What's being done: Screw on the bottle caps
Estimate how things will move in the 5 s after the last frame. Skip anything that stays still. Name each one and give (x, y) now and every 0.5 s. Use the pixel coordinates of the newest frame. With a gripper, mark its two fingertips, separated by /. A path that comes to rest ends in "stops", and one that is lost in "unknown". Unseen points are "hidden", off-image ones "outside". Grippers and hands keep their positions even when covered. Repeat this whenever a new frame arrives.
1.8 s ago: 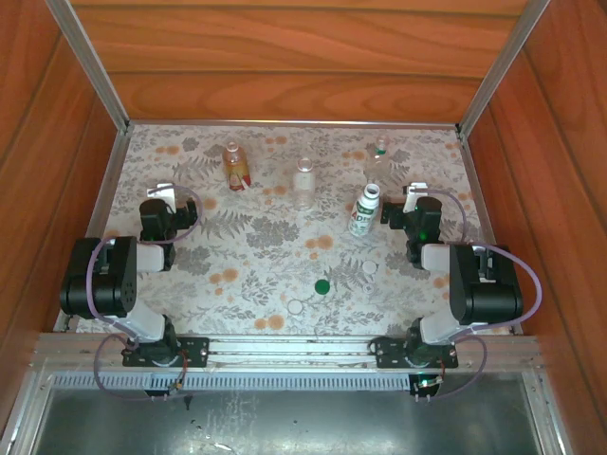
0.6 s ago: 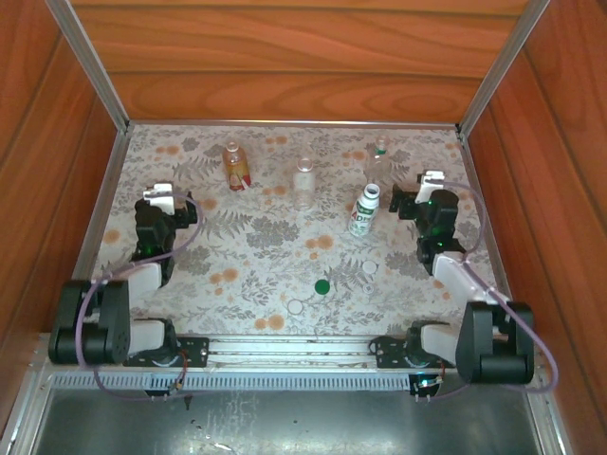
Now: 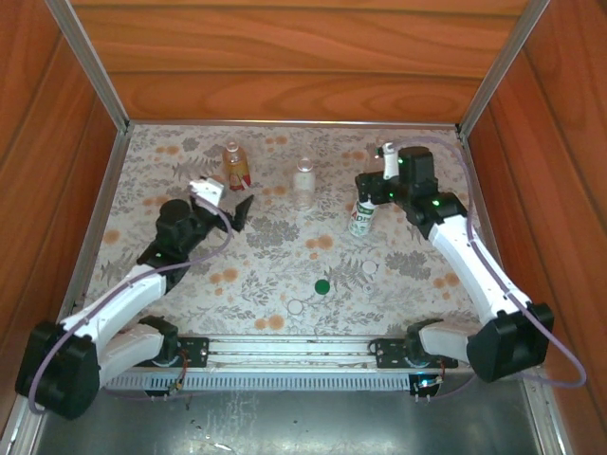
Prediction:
white bottle with green label: (363, 211) (360, 212) (346, 213) (321, 219) (296, 227) (296, 226) (297, 225) (299, 226) stops
robot's left gripper: (220, 178)/(252, 196) (269, 192)/(293, 216) (274, 191)/(297, 216) (270, 206)/(292, 231) (280, 211)/(297, 236) (292, 206)/(305, 227) (296, 209)/(305, 226) (297, 211)/(305, 228) (298, 209)/(308, 231) (302, 210)/(310, 231) (305, 211)/(311, 228)
robot's right gripper: (358, 179)/(391, 174) (360, 192)/(379, 189) (361, 193)/(374, 191) (313, 198)/(325, 193) (289, 207)/(300, 200) (288, 207)/(300, 201) (287, 208)/(303, 200) (309, 241)/(332, 227) (315, 253)/(339, 241) (317, 250)/(342, 239) (320, 250)/(345, 239)

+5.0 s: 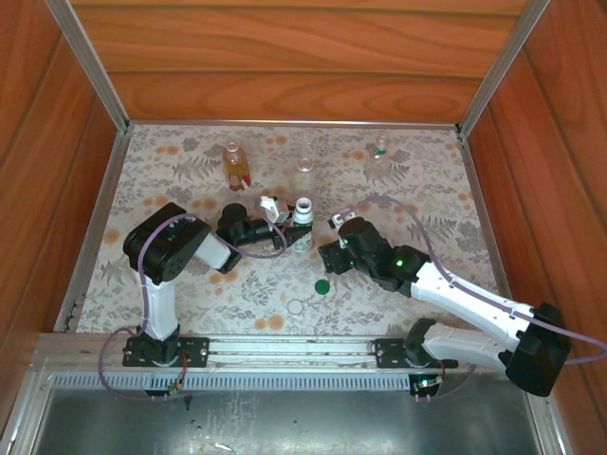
green bottle cap: (322, 286) hidden hidden hidden hidden hidden hidden (329, 266) (328, 272) stops
robot's left gripper: (305, 211)/(311, 228) (305, 211)/(311, 228) (305, 211)/(311, 228) (305, 211)/(310, 228) (304, 211)/(310, 228) (305, 211)/(310, 228) (305, 211)/(310, 228) (305, 211)/(310, 228) (304, 210)/(311, 229) (301, 209)/(310, 233) (293, 211)/(304, 238)
robot's right gripper: (320, 250)/(345, 239) (318, 269)/(340, 257) (313, 284)/(332, 273) (314, 289)/(329, 280) (318, 289)/(330, 282) (317, 265)/(332, 259) (307, 215)/(323, 209) (311, 219)/(327, 213) (341, 260)/(358, 257) (331, 270)/(341, 269) (329, 272)/(332, 272)

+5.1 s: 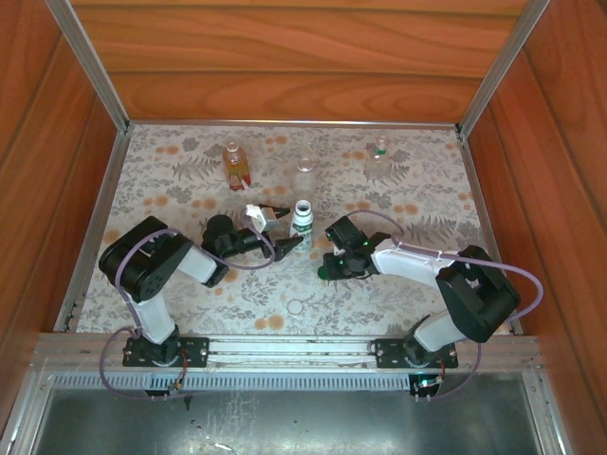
green bottle cap: (324, 273) (329, 263) (329, 240) (328, 218) (328, 196) (331, 198) (333, 200) (336, 202) (342, 201) (348, 199) (354, 200)
robot's left gripper: (291, 211)/(302, 238) (287, 207)/(303, 235) (278, 200)/(301, 222) (311, 187)/(325, 197) (325, 192)/(333, 198) (328, 194)/(330, 196) (328, 193)/(331, 196) (337, 199)/(338, 202) (347, 198)/(347, 200) (353, 196)/(352, 198) (354, 191)/(353, 200)
robot's right gripper: (330, 272)/(331, 271) (335, 260)/(336, 260) (345, 234)/(345, 234) (342, 209)/(342, 209) (338, 195)/(338, 195) (335, 195)/(336, 194) (347, 181)/(363, 183) (360, 176)/(365, 188) (353, 190)/(352, 203) (350, 191)/(349, 196) (351, 192)/(350, 195)

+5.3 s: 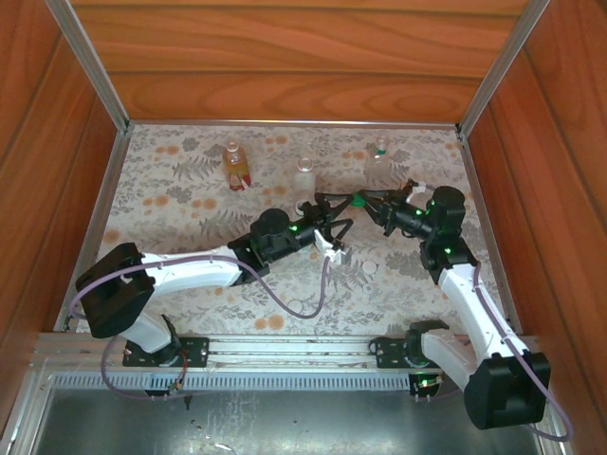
green bottle cap: (358, 200) (364, 215) (357, 227) (358, 233) (359, 237) (358, 237) (358, 237) (358, 237) (358, 237) hidden hidden
robot's left gripper: (354, 198)/(352, 220) (331, 203)/(342, 245) (312, 233)/(326, 271) (308, 241)/(323, 275) (296, 238)/(316, 268) (264, 224)/(291, 245) (277, 216)/(298, 242) (295, 205)/(310, 230) (305, 212)/(313, 230) stops
robot's right gripper: (359, 193)/(358, 196) (366, 210)/(366, 213) (358, 221)/(359, 223) (357, 228)/(360, 232) (363, 224)/(374, 237) (355, 223)/(376, 231) (353, 228)/(376, 233) (355, 230)/(379, 235) (355, 231)/(379, 236) (350, 232)/(371, 234) (352, 234)/(368, 234)

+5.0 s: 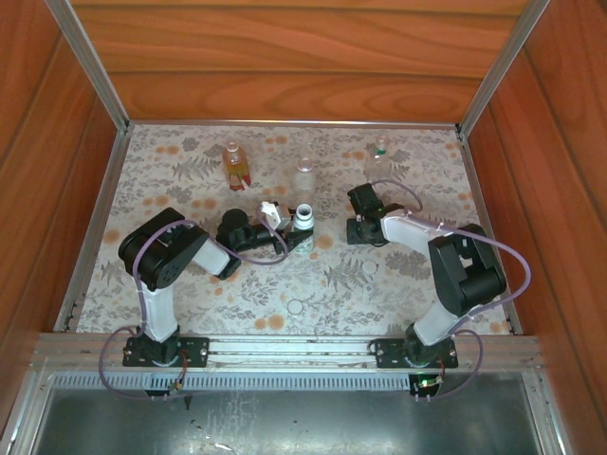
robot's right gripper: (352, 234)/(368, 234) (353, 235)/(365, 236) (353, 227)/(366, 227) (328, 200)/(343, 197) (305, 205)/(319, 200) (301, 209)/(315, 204) (298, 212)/(312, 206) (298, 213)/(312, 206) (293, 214)/(316, 203) (306, 206)/(316, 204) (309, 214)/(315, 213)

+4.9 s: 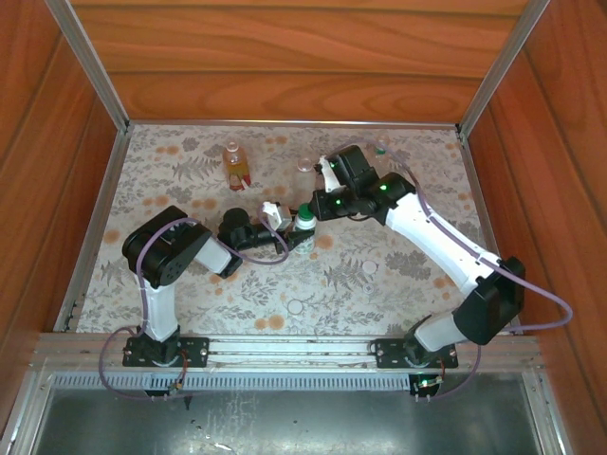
green bottle cap: (306, 211) (306, 215) (313, 231) (312, 235) (311, 235) (311, 235) hidden (312, 232) stops
robot's left gripper: (308, 215)/(314, 232) (309, 216)/(314, 233) (309, 226)/(313, 245) (307, 228)/(310, 246) stops
robot's right gripper: (309, 210)/(315, 209) (308, 223)/(322, 219) (321, 244)/(330, 215) (314, 246)/(316, 222) (310, 243)/(312, 225) (309, 241)/(312, 227) (307, 230)/(321, 229) (314, 241)/(331, 217) (317, 249)/(318, 227) (312, 245)/(313, 227) (310, 239)/(314, 225)

